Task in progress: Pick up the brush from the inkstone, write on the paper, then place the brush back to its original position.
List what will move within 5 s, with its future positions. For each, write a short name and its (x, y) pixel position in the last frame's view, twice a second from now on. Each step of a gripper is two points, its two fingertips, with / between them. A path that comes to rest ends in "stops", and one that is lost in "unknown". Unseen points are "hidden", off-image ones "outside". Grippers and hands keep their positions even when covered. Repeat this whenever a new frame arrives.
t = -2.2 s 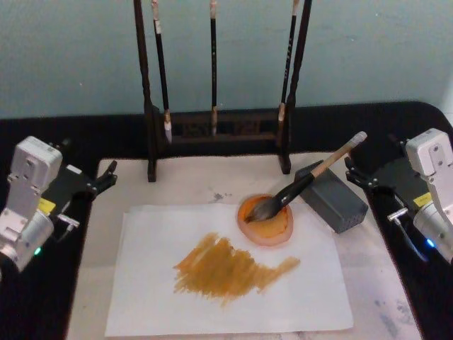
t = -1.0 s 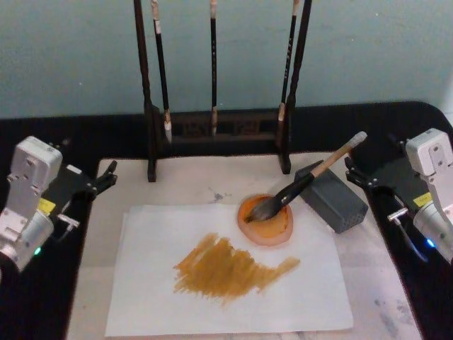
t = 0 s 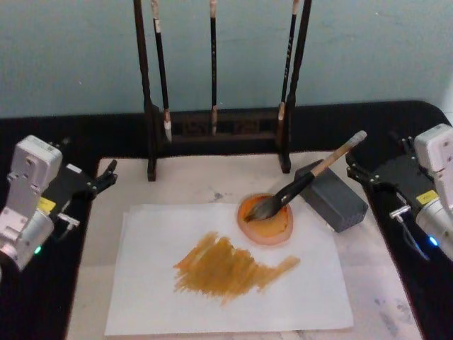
large calligraphy brush with wooden handle: (301, 182) (301, 182) (301, 182) (301, 182) (301, 182) (301, 182) (301, 182) (302, 179) (302, 175) (300, 162) (294, 147)
robot's right gripper: (348, 155)/(390, 132) (368, 146)/(402, 146) (369, 136)/(385, 160) (344, 139)/(359, 164) (333, 126)/(348, 150) (332, 123)/(347, 147) (335, 129)/(343, 142) (339, 135)/(342, 139) (338, 127)/(341, 131) (330, 98)/(334, 101) (305, 60)/(311, 60)

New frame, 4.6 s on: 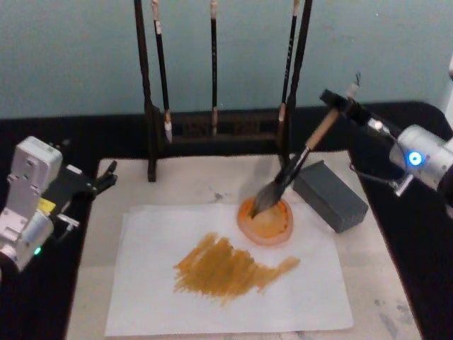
large calligraphy brush with wooden handle: (300, 159) (293, 144) (282, 146) (256, 163) (228, 194) (229, 209) (226, 210) (220, 210) (214, 209) (219, 219) (228, 213)
robot's right gripper: (328, 92)/(331, 94) (300, 60)/(306, 58) (287, 70)/(293, 67) (253, 92)/(259, 88) (213, 124)/(218, 119) (213, 145)/(218, 140) (234, 132)/(240, 127) (234, 125)/(240, 121) (205, 130)/(211, 125) (200, 155)/(206, 150) (231, 136)/(237, 132)

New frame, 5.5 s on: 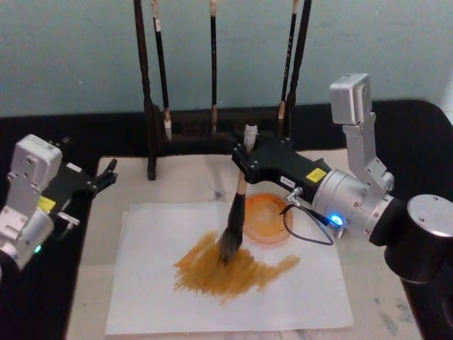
large calligraphy brush with wooden handle: (239, 201) (243, 178) (247, 154) (285, 152) (300, 168) (301, 175) (301, 179) (301, 181) stops
robot's right gripper: (227, 137)/(233, 133) (240, 94)/(246, 90) (248, 81)/(255, 77) (314, 69)/(319, 71) (337, 109)/(340, 113) (340, 124)/(342, 129) (340, 133)/(342, 138) (340, 136)/(342, 141) (338, 132)/(343, 142) (334, 125)/(347, 148) (343, 130)/(361, 158)

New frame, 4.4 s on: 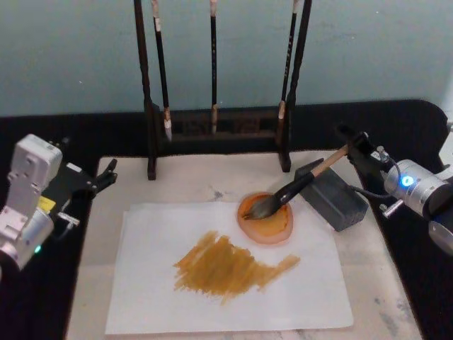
robot's right gripper: (335, 126)/(346, 147) (337, 129)/(354, 157) (361, 132)/(389, 153) (332, 147)/(376, 142) (328, 161)/(373, 153) (335, 159)/(379, 153) stops

